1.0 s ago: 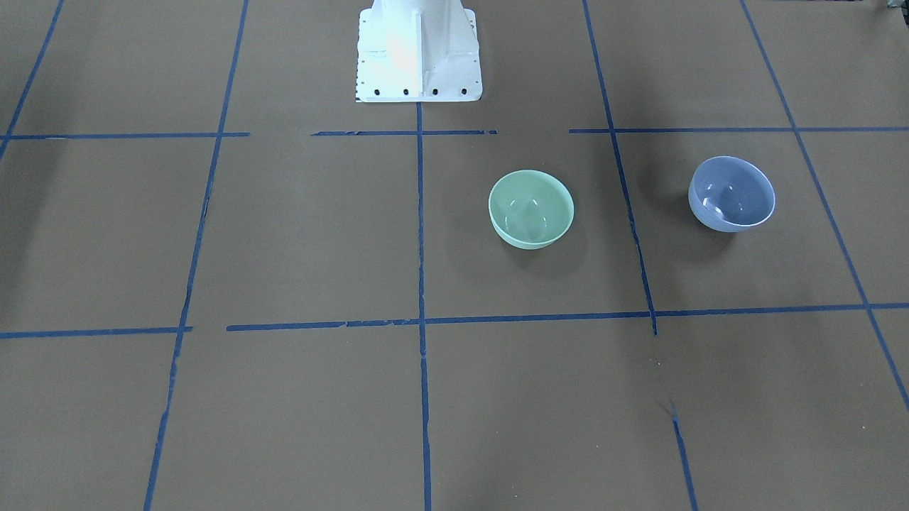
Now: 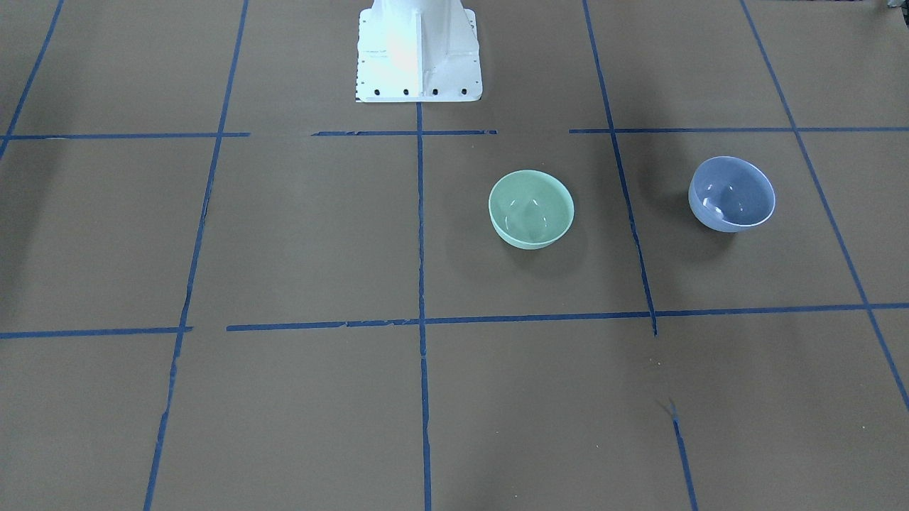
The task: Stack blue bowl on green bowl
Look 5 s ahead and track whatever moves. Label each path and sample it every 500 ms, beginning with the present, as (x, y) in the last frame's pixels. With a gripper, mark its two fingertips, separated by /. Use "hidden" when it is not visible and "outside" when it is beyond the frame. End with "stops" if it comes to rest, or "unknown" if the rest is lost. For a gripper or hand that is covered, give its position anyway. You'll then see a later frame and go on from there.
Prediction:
blue bowl: (731, 194) (731, 194) (731, 194) (732, 197) (723, 203) (662, 197) (601, 191) (550, 187) (543, 193) (536, 198) (533, 202)
robot's left gripper: outside (880, 195)/(828, 187) (809, 202)/(764, 198) (785, 207)/(765, 205) (771, 204)/(768, 203) (741, 177)/(739, 177) (645, 172)/(643, 172) (590, 180)/(588, 180) (574, 188)/(572, 188) (572, 191)/(570, 191) (597, 184)/(566, 188)

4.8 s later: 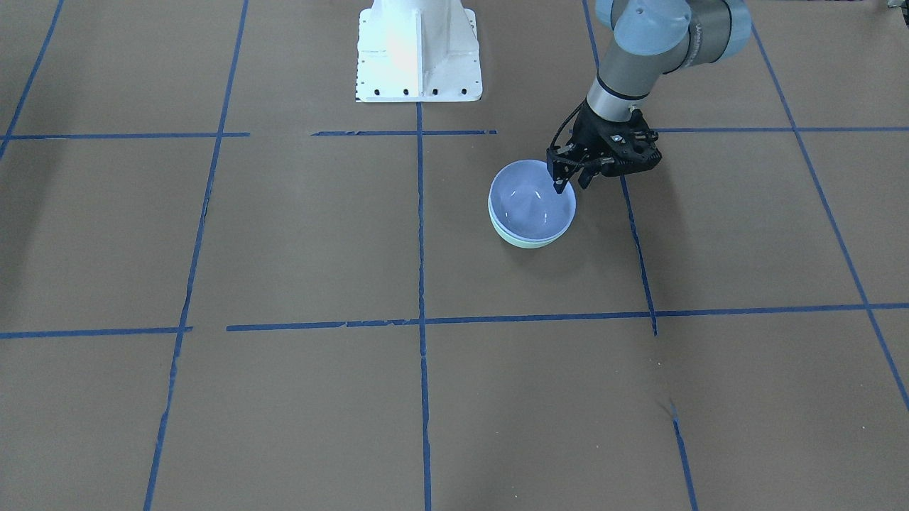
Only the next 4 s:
robot's left gripper: (577, 188)/(565, 191) (661, 188)/(613, 187) (838, 187)/(781, 174) outside/(907, 135) outside stops

